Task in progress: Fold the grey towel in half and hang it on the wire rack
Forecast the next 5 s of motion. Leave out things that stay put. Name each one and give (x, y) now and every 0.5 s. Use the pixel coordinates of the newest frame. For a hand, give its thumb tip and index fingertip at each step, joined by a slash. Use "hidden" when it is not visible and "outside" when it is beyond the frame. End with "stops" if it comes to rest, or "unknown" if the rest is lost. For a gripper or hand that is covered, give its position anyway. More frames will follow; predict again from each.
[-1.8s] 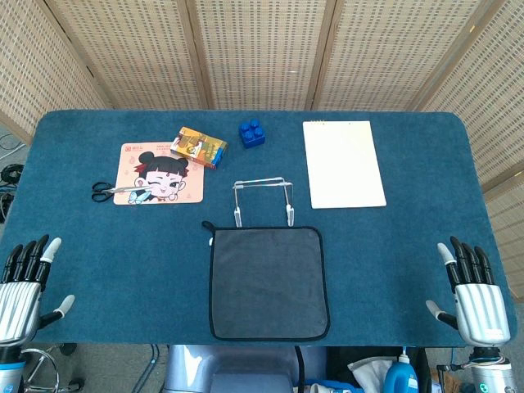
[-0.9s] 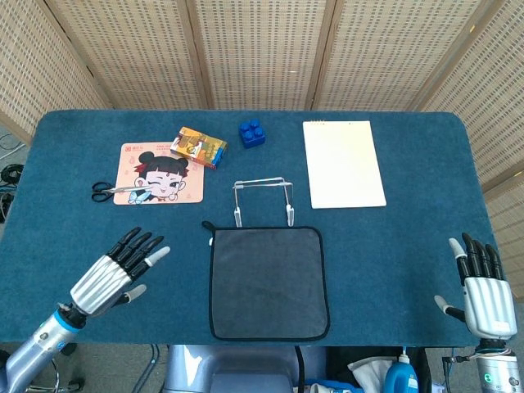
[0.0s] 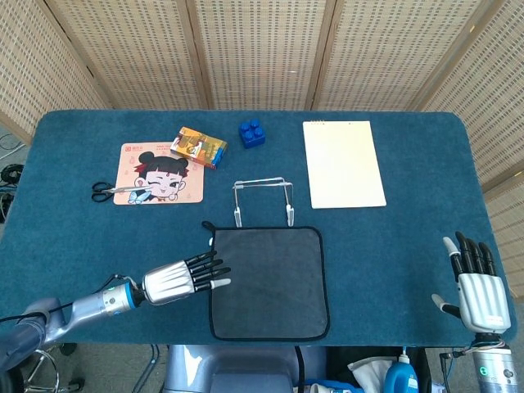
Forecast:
left robot hand: (201, 288)/(230, 281) (214, 287)/(245, 280) (220, 285)/(252, 278) (219, 283)/(251, 275) (216, 281)/(247, 272) (216, 281)/(247, 272) (217, 282)/(247, 273) (219, 282)/(245, 274) (224, 281)/(243, 277) (227, 282)/(232, 282) (227, 282)/(232, 282)
right robot hand: (434, 296)/(445, 238) (436, 296)/(449, 238) (439, 296)/(452, 238) stops

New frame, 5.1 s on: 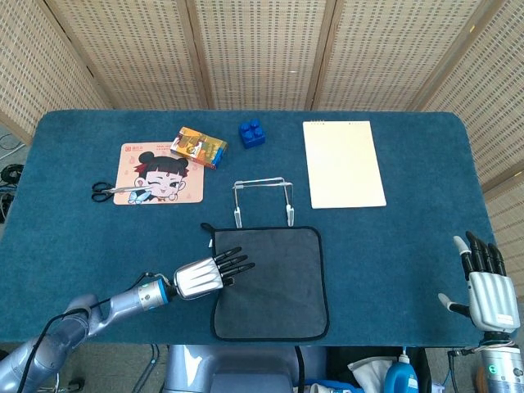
grey and blue towel: (270, 283) (267, 283) (246, 282) (218, 282) (199, 282) (202, 281) (213, 280) (219, 281) stops
left robot hand: (228, 282)/(232, 282) (219, 279)/(224, 279) (193, 276)/(198, 276) (163, 276)/(167, 276) (148, 275)/(152, 275) (172, 274)/(176, 274) (212, 273)/(216, 273) (242, 279)/(245, 279) (252, 283)/(255, 283) (243, 263)/(267, 253) (200, 242)/(220, 225)

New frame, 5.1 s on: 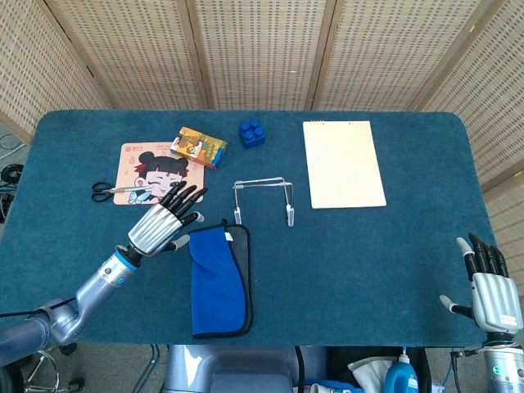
left robot hand: (187, 237)/(202, 219) (169, 238)/(176, 223) (187, 239)/(195, 223) (192, 236)/(196, 227) (197, 231)/(200, 224) (200, 229)/(216, 203) (196, 229)/(209, 200) (196, 232)/(197, 213) (201, 236)/(200, 219) (204, 237)/(201, 222) (203, 241)/(201, 229)

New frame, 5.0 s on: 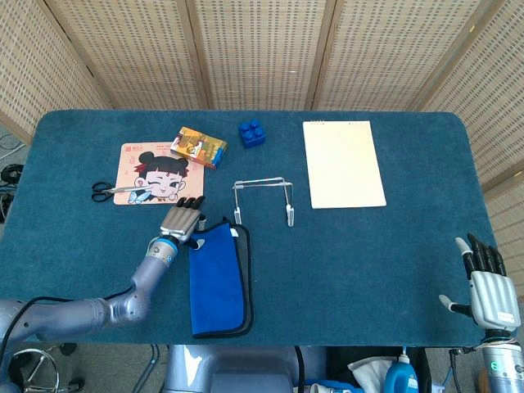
grey and blue towel: (220, 280) (220, 281) (222, 282) (230, 276) (250, 260) (274, 236) (287, 199) (278, 188) (270, 183) stops
left robot hand: (203, 241)/(201, 229) (202, 241)/(201, 231) (210, 244)/(209, 234) (219, 241)/(219, 230) (241, 238)/(242, 226) (264, 221)/(264, 208) (276, 191)/(272, 179) (272, 172)/(266, 161) (262, 162)/(254, 153) (257, 155)/(249, 147) (255, 152)/(247, 145)
right robot hand: (441, 297)/(458, 239) (441, 297)/(457, 239) (440, 297)/(456, 239) (441, 298)/(458, 240) (443, 297)/(460, 239) (444, 296)/(462, 238) (448, 295)/(468, 238) (449, 295)/(469, 238) (449, 295)/(469, 239) (451, 295)/(470, 239) (453, 295)/(474, 239)

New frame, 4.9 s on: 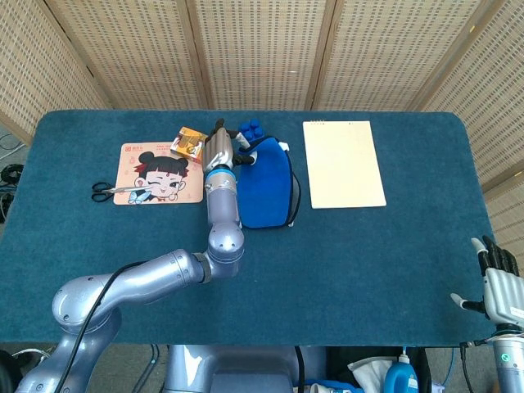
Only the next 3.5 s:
grey and blue towel: (268, 183) (264, 179) (263, 180) (263, 187) (265, 199) stops
left robot hand: (255, 154)/(248, 147) (251, 145)/(244, 138) (242, 151)/(234, 143) (241, 157)/(227, 141) (243, 153)/(216, 109) (221, 157)/(197, 103) (139, 204)/(115, 145) (89, 232)/(65, 170)
right robot hand: (453, 295)/(473, 239) (455, 296)/(476, 240) (455, 296)/(476, 240) (455, 296)/(475, 241) (453, 296)/(473, 240) (449, 296)/(469, 239) (441, 299)/(459, 241) (436, 300)/(454, 242)

